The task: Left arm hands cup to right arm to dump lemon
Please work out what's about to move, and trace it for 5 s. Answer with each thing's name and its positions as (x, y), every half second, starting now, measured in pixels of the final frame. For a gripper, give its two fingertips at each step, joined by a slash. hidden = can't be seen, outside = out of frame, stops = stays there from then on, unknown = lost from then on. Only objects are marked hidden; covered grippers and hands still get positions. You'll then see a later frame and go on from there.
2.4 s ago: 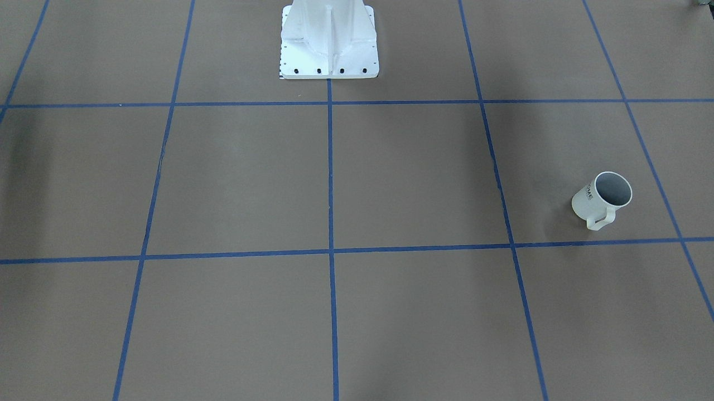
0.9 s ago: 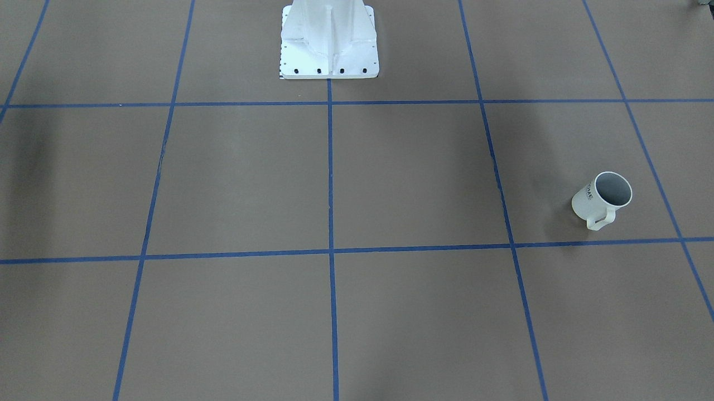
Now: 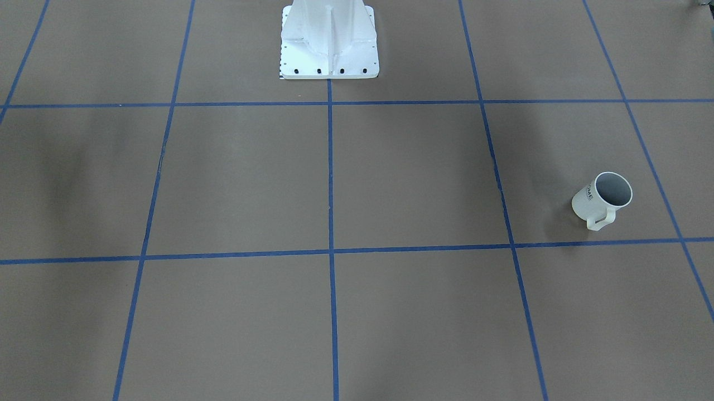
white HOME mug: (601, 200) (601, 200) (601, 200) (601, 200) (594, 200) (583, 198) (557, 222) (501, 240) (440, 250) (393, 247) (355, 241)
robot's left gripper: outside (695, 191)/(651, 182) (658, 199)/(619, 192) (639, 200)/(612, 195) (622, 198)/(621, 198) (609, 195)/(607, 194) (586, 218)/(585, 217) (539, 237)/(538, 237) (459, 240)/(458, 240) (404, 236)/(403, 236) (382, 228)/(381, 228)
robot's right gripper: outside (37, 204)/outside (56, 201)/outside (58, 201)/outside (57, 201)/outside (66, 210)/(1, 241) (131, 234)/(69, 262) (213, 239)/(161, 266) (280, 226)/(233, 249) (320, 211)/(277, 231) (324, 205)/(284, 224)

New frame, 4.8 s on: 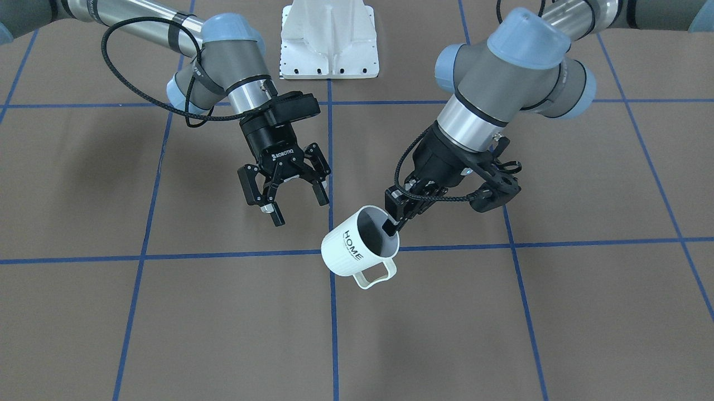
white HOME mug: (360, 245) (343, 233) (329, 220) (323, 207) (317, 194) (316, 191) (315, 189) (313, 187) (310, 183) (300, 178) (273, 180)
robot's left gripper: (389, 232)/(388, 232) (370, 220)/(369, 221) (357, 211)/(355, 211) (350, 202)/(349, 203) (344, 185)/(342, 185) (336, 173)/(335, 173) (335, 171)/(333, 171) (335, 171)/(333, 171) (346, 171)/(328, 171) (394, 174)/(352, 173) (458, 196)/(416, 192)
robot's right gripper: (324, 206)/(283, 226) (325, 203)/(285, 221) (326, 200)/(287, 217) (326, 199)/(287, 215) (326, 199)/(287, 215) (327, 198)/(288, 214) (326, 197)/(288, 212) (326, 196)/(288, 211) (326, 195)/(288, 210) (315, 182)/(276, 197) (298, 186)/(252, 203)

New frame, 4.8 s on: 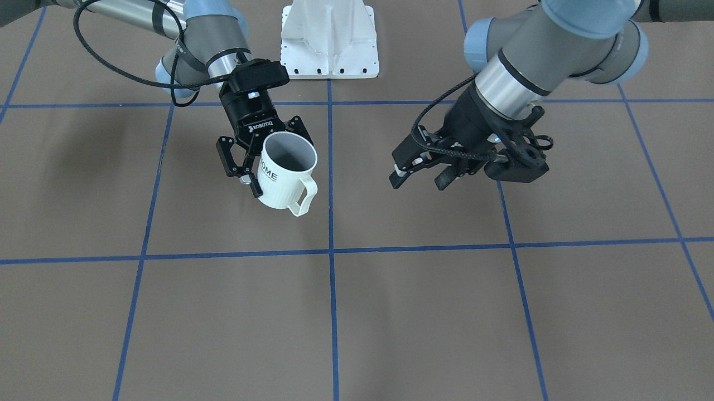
white HOME mug: (287, 172) (246, 196) (197, 207) (133, 184) (68, 161) (13, 141) hidden hidden hidden hidden hidden
robot's left gripper: (436, 187)/(394, 184) (511, 211)/(465, 207) (609, 225)/(558, 214) (702, 221)/(648, 207) outside/(670, 202) outside/(668, 199) stops
robot's right gripper: (305, 181)/(262, 197) (274, 202)/(225, 219) (232, 224)/(179, 237) (156, 197)/(103, 210) (93, 166)/(48, 177) (31, 140)/outside outside outside outside outside outside

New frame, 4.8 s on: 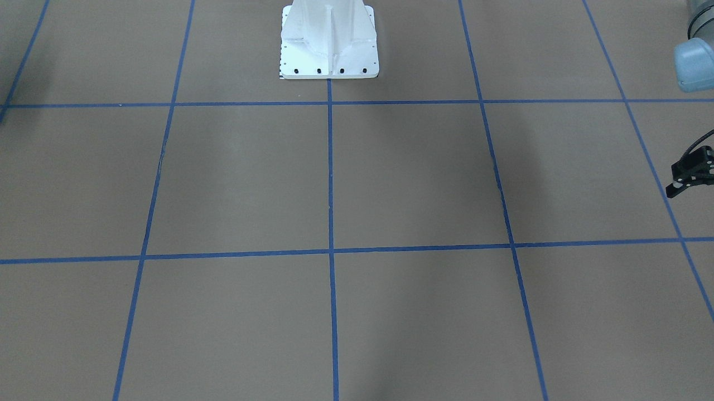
robot's left gripper: outside/(669, 195) outside/(669, 195) outside/(669, 196) outside/(669, 196) outside/(669, 196) outside/(669, 196) outside/(668, 197) outside/(668, 197) outside/(666, 198) (712, 217)/(659, 203) (668, 221)/(616, 211)
robot's right gripper: outside outside outside outside outside outside outside outside outside outside (17, 200)/outside

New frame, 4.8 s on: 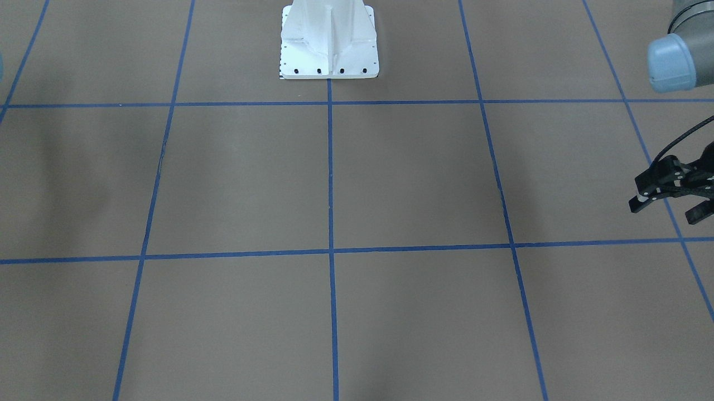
white HOME mug: hidden hidden (233, 247) (263, 252) (305, 259) (312, 252) (319, 246) (322, 241) (320, 239) stops
robot's left gripper: (687, 220)/(634, 209) (627, 219)/(577, 212) (545, 208)/(501, 203) (467, 204)/(423, 206) (408, 222)/(362, 229) (386, 224)/(339, 229) (363, 221)/(331, 223) (352, 220)/(334, 221) stops
robot's right gripper: outside (118, 225)/(61, 248) (240, 245)/(187, 259) (294, 276)/(243, 286) (323, 267)/(273, 277) (337, 255)/(288, 264) (341, 250)/(293, 259) (340, 249)/(293, 258) (332, 250)/(284, 258) (333, 247)/(286, 254) (335, 244)/(288, 251)

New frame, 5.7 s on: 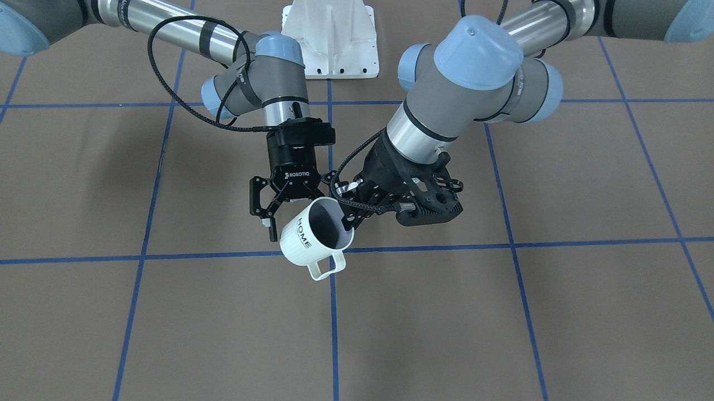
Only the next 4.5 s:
white HOME mug: (316, 236) (318, 238) (319, 239) (321, 239) (328, 244) (366, 243) (415, 241) (464, 239) (515, 222) (567, 204)
robot's left gripper: (348, 226)/(347, 226) (348, 227)/(346, 227) (349, 228)/(347, 228) (351, 229)/(350, 229) (357, 232)/(355, 232) (364, 234)/(363, 234) (409, 241)/(407, 241) (484, 233)/(483, 233) (567, 212)/(565, 211) (608, 197)/(606, 196)
robot's right gripper: (327, 235)/(277, 243) (332, 213)/(286, 218) (325, 168)/(277, 176) (310, 164)/(262, 178) (259, 206)/(207, 221) (193, 232)/(137, 244) (125, 234)/(67, 242) (19, 228)/outside outside outside

